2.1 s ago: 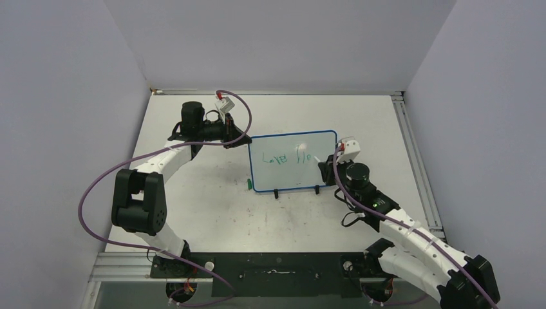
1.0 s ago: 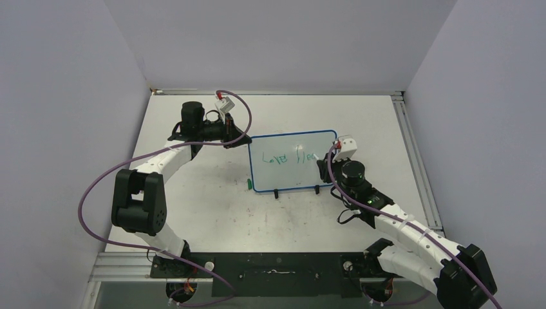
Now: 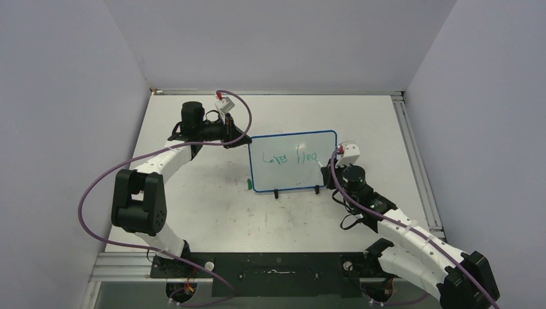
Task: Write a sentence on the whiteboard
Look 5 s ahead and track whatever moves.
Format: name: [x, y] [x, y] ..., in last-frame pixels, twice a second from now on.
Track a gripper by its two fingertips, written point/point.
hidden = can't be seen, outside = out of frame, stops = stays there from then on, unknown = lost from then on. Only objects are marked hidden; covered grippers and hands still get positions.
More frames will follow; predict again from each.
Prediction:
white marker pen: [323, 170] [314, 168] [308, 166] [307, 164] [308, 162] [310, 162] [314, 161] [324, 159] stops
robot's right gripper: [323, 168]/[326, 167] [316, 166]/[318, 165] [307, 163]/[309, 162] [306, 162]/[309, 161] [309, 158]/[312, 158] [311, 159]/[313, 158] [313, 160]/[316, 159] [316, 163]/[319, 162] [330, 158]/[332, 157] [327, 157]/[329, 157] [326, 155]/[329, 155]

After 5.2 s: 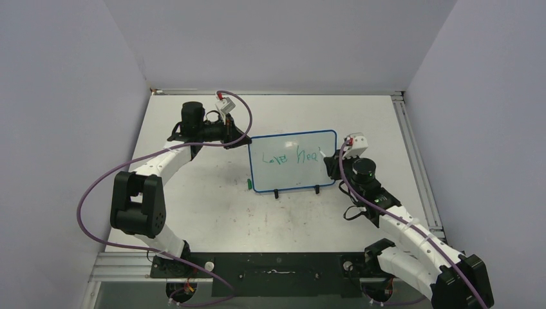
white marker pen: [327, 160] [326, 170] [332, 165] [330, 164] [331, 167] [331, 168] [329, 165] [317, 172] [297, 188] stops
robot's right gripper: [327, 158]/[329, 157] [326, 168]/[328, 168] [332, 163]/[335, 163] [330, 162]/[332, 162] [330, 166]/[333, 166] [330, 169]/[333, 169] [328, 165]/[331, 165] [316, 170]/[318, 170] [295, 185]/[298, 184] stops

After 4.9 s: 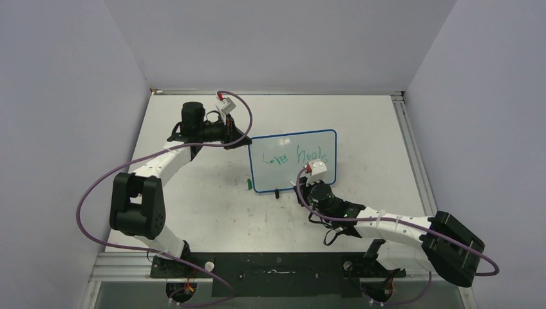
white marker pen: [297, 189] [294, 189] [296, 189] [298, 188] [299, 189] [301, 186] [302, 182] [302, 188] [305, 182] [305, 179] [307, 187]
robot's right gripper: [296, 186]/[299, 185] [293, 187]/[295, 186] [295, 189]/[298, 188] [297, 184]/[300, 183] [298, 188]/[300, 187] [302, 185]/[305, 184] [301, 178]/[304, 178] [301, 190]/[304, 189] [305, 182]/[308, 181] [306, 176]/[309, 175] [307, 189]/[309, 188]

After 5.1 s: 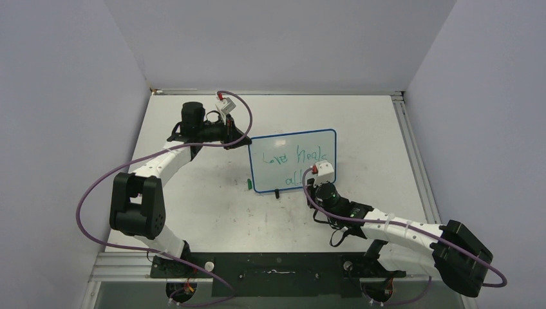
white marker pen: [307, 188] [312, 187] [314, 189] [316, 186] [319, 173] [323, 165] [327, 165] stops
green marker cap: [249, 184] [249, 184] [249, 184] [249, 184] [249, 184] [249, 184] [249, 184] [249, 184] [246, 184] [235, 189] [232, 193]
robot's left gripper: [251, 140]/[252, 141] [251, 140]/[252, 141] [251, 140]/[252, 141] [251, 140]/[252, 141] [242, 139]/[251, 148] [218, 149]/[235, 149] [230, 175]/[244, 172] [240, 181]/[249, 179] [241, 180]/[244, 180] [227, 187]/[231, 186] [226, 190]/[235, 187]
robot's right gripper: [307, 189]/[310, 188] [312, 185]/[315, 185] [313, 189]/[316, 188] [316, 182]/[318, 181] [318, 174]/[321, 174] [322, 163]/[325, 163] [327, 162]/[330, 162] stops

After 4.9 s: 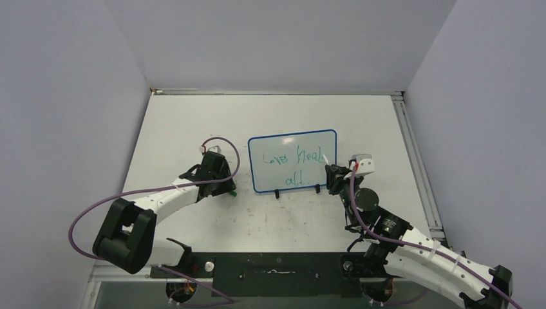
robot's left gripper: [226, 189]/[234, 186] [228, 193]/[237, 189] [236, 191]/[245, 188] [238, 194]/[247, 189] [240, 189]/[248, 185] [235, 181]/[244, 182] [241, 179]/[250, 181] [239, 186]/[248, 187] [238, 193]/[247, 194] [236, 198]/[246, 199] [237, 199]/[243, 200]

